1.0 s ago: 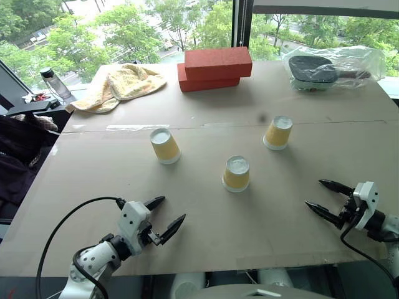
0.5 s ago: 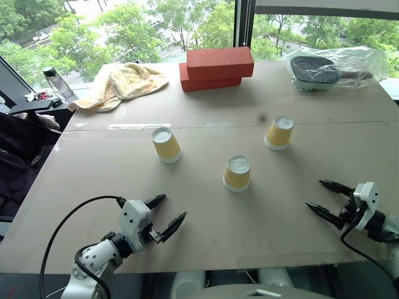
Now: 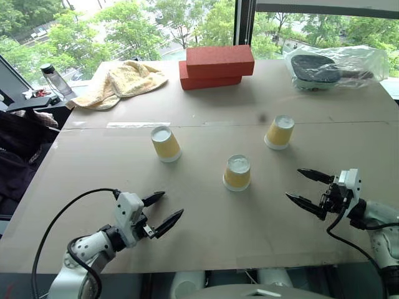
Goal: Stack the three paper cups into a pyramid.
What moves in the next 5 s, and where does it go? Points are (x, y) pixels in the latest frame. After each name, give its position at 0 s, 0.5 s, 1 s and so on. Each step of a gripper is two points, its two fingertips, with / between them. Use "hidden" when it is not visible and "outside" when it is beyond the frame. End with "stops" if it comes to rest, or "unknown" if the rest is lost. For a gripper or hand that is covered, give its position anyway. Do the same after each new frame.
yellow paper cup: (236, 173) (236, 173) (235, 173) (251, 169) (279, 167) stops
yellow paper cup: (278, 131) (278, 131) (278, 131) (278, 131) (278, 131) (278, 131) (278, 131) (277, 128) (272, 126) (266, 128) (316, 143)
left gripper: (165, 192)/(184, 209) (167, 170)/(178, 199) (169, 164)/(178, 194) (183, 158)/(188, 192) (201, 158)/(202, 196) (198, 151)/(199, 189) (187, 133)/(195, 162) (185, 130)/(194, 158) (184, 131)/(194, 159) (185, 133)/(194, 161) (189, 137)/(196, 167)
right gripper: (297, 169)/(285, 193) (253, 154)/(241, 181) (235, 153)/(226, 174) (251, 150)/(242, 168) (284, 149)/(271, 166) (298, 108)/(280, 128) (285, 113)/(269, 129) (285, 113)/(271, 126) (279, 110)/(266, 126) (275, 109)/(261, 130) (326, 127)/(309, 142)

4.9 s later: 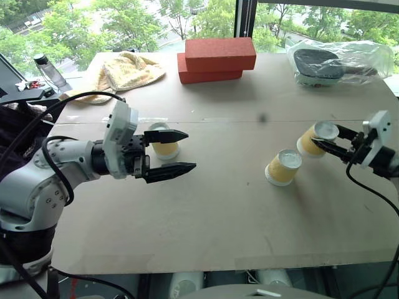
yellow paper cup: (317, 139) (310, 159) (306, 173) stops
yellow paper cup: (164, 143) (164, 143) (164, 143) (164, 143) (164, 143) (164, 143) (164, 142) (182, 139) (267, 140) (308, 145) (315, 150)
left gripper: (189, 135)/(196, 164) (191, 146)/(194, 180) (193, 151)/(194, 187) (177, 134)/(190, 160) (151, 121)/(175, 134) (152, 125)/(176, 134) (152, 125)/(175, 133) (173, 126)/(190, 134) (264, 121)/(280, 139) (309, 124)/(322, 148) (319, 130)/(328, 155)
right gripper: (327, 123)/(310, 138) (321, 143)/(305, 159) (312, 151)/(300, 171) (324, 142)/(314, 166) (330, 136)/(321, 163) (328, 139)/(320, 167) (327, 141)/(319, 171) (331, 143)/(323, 174) (357, 159)/(342, 185) (374, 174)/(354, 197) (383, 184)/(361, 207)

